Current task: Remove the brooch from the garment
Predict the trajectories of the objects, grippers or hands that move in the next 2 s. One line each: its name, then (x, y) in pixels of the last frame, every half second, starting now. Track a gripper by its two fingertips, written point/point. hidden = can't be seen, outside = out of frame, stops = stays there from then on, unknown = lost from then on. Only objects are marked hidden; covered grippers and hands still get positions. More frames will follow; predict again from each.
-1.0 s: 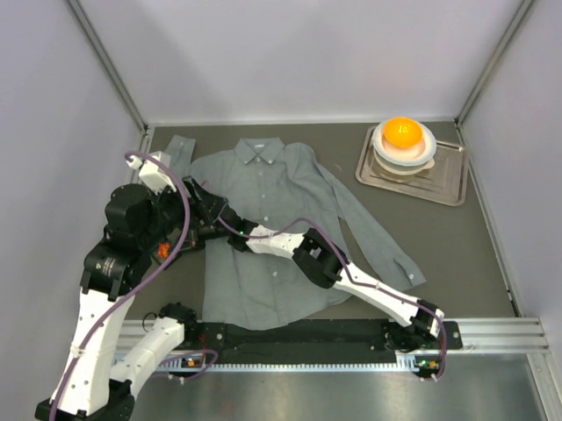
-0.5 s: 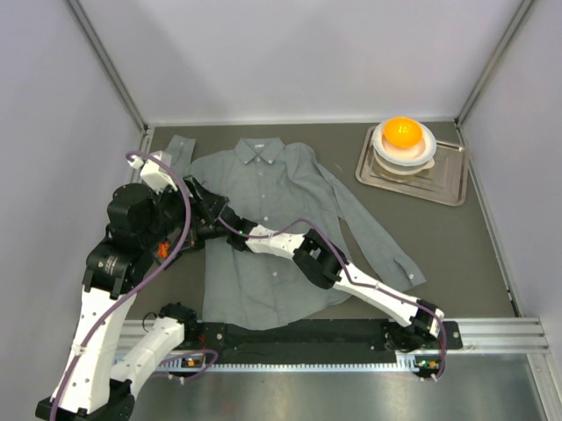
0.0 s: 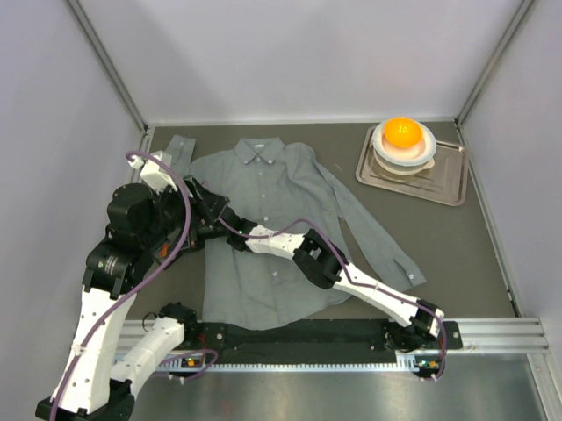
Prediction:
robot's right gripper: (166, 253)/(168, 254) (166, 254)/(170, 255) (168, 253)/(175, 254) (172, 252)/(179, 252) (176, 242)/(183, 243)

